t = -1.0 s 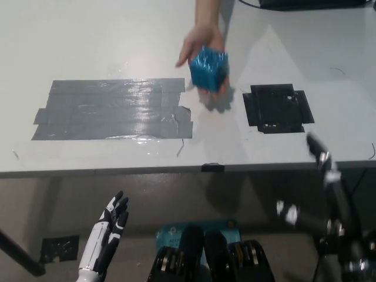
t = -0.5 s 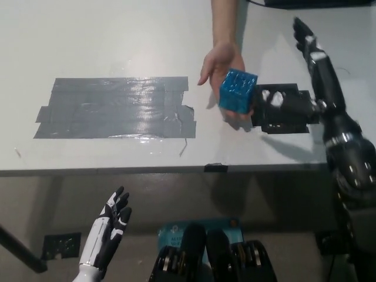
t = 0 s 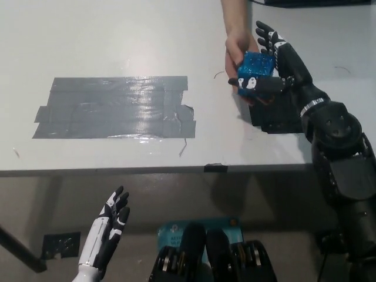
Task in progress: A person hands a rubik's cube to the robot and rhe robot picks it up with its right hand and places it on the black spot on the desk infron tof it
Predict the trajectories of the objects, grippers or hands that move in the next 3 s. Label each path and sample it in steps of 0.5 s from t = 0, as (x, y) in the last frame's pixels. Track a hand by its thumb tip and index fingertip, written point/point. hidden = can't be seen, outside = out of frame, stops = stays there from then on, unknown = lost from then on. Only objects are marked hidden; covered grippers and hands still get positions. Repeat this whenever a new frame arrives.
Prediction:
blue rubik's cube: (256, 74) (254, 72) (267, 71) (288, 58) (295, 83) (284, 107) (281, 110)
human hand: (240, 65)/(240, 96) (225, 69)/(243, 102) (229, 64)/(247, 98) (210, 41)/(229, 58) outside outside outside
left robot hand: (128, 208)/(122, 186) (128, 206)/(122, 184) (129, 205)/(123, 183) (130, 204)/(124, 181) (133, 203)/(126, 180) (135, 200)/(128, 176) (134, 199)/(129, 175)
right robot hand: (229, 81)/(257, 22) (232, 83)/(256, 34) (245, 70)/(259, 45) (267, 51)/(295, 15) (274, 80)/(301, 43) (260, 90)/(281, 45) (253, 63)/(278, 11)

